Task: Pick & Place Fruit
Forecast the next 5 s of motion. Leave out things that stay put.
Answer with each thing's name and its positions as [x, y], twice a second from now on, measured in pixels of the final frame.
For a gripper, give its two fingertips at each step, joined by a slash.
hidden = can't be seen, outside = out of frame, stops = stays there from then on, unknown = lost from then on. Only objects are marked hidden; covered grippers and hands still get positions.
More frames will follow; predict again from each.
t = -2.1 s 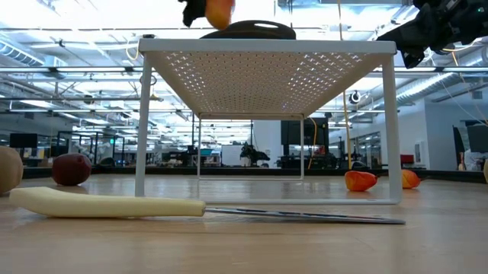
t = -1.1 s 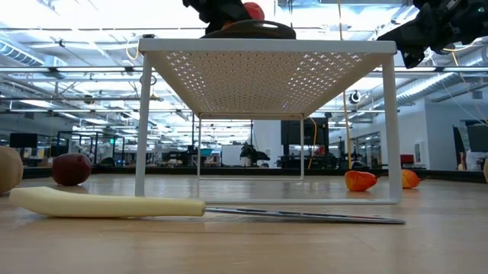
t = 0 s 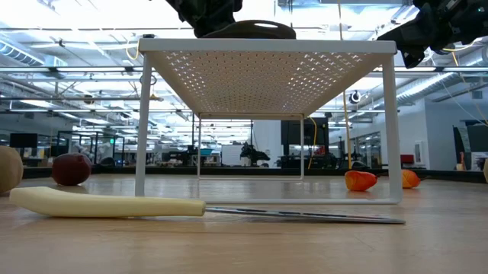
robot's left gripper: [244, 60]/[247, 48] [243, 61]/[246, 48] [242, 63]/[246, 47] [245, 49]/[250, 35] [199, 32]/[202, 15] [141, 35]/[143, 21] [94, 59]/[98, 49] [57, 86]/[65, 80] [23, 89]/[46, 82] outside/[22, 110] outside/[7, 136]

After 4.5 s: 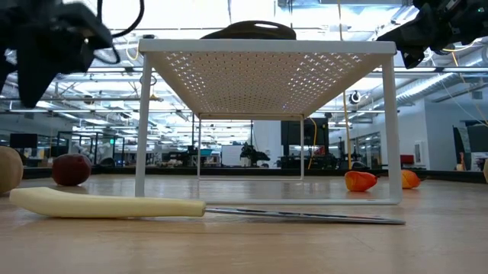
brown potato: [4, 170] [4, 170] [4, 170] [4, 170] [5, 170] [4, 170] [8, 170] [20, 165] [35, 137] hidden hidden
robot's left gripper: outside/[22, 110] outside/[7, 136] outside/[14, 141] outside/[17, 147] outside/[20, 173] outside/[26, 184] outside/[25, 184] outside/[27, 181] [74, 112]/[95, 99] outside outside

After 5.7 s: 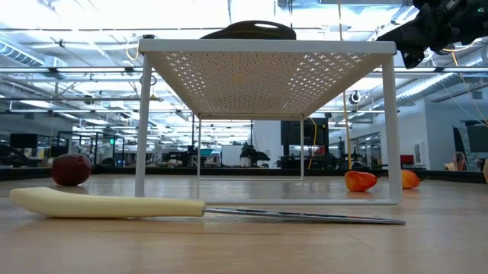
brown potato: hidden hidden hidden hidden hidden hidden hidden [223, 5] [235, 15] hidden hidden
robot's left gripper: outside outside outside outside outside outside outside [223, 8]/outside [237, 40]/[246, 26] [237, 57]/[247, 45] [228, 66]/[239, 54]
robot's right gripper: [378, 41]/[378, 41] [378, 41]/[378, 41] [378, 41]/[378, 41] [378, 41]/[378, 41] [378, 41]/[378, 41] [378, 41]/[378, 41] [378, 41]/[378, 41] [378, 41]/[378, 41] [377, 44]/[377, 44] [367, 55]/[367, 56] [366, 58]/[366, 58]

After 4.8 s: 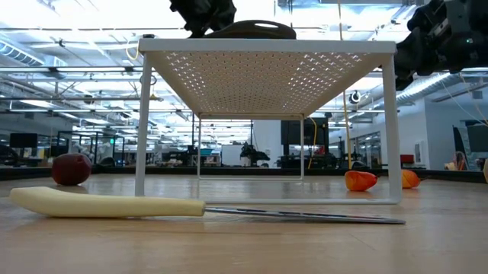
robot's left gripper: [229, 64]/[240, 53] [230, 63]/[241, 50] [232, 62]/[242, 49] [230, 65]/[244, 46] [208, 25]/outside [143, 37]/[157, 21] [85, 73]/[118, 70] [71, 129]/[116, 125] [73, 153]/[122, 144] [37, 154]/[96, 147] [39, 179]/[97, 169]

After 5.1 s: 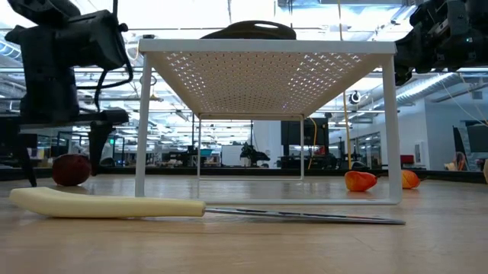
dark red plum: [72, 170] [72, 170] [71, 170] [68, 170] [70, 161] [102, 119] [134, 74] hidden hidden hidden hidden
robot's left gripper: [41, 188]/[98, 176] [48, 191]/[103, 178] [46, 192]/[101, 179] [52, 190]/[94, 181] [65, 183]/[92, 176] [105, 140]/[123, 129] [161, 50]/[167, 31] outside outside outside outside

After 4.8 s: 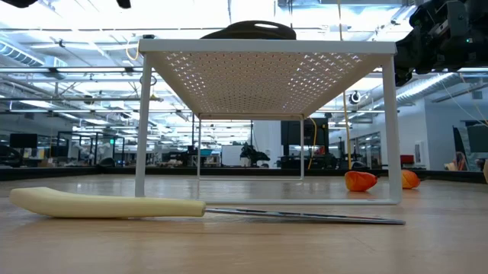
robot's left gripper: outside outside outside [245, 32]/[252, 16] [239, 45]/[246, 31] [236, 57]/[246, 40] [218, 40]/[229, 21] [198, 24]/[201, 14] [179, 17]/[180, 13] [153, 15]/[153, 13] [137, 16]/[137, 15]
robot's right gripper: [366, 55]/[366, 55] [366, 55]/[366, 55] [366, 55]/[366, 55] [366, 55]/[366, 55] [366, 55]/[366, 55] [366, 55]/[366, 55] [370, 42]/[370, 42] [373, 34]/[373, 34] [374, 30]/[374, 30] [397, 30]/[397, 30] [474, 59]/[474, 59]

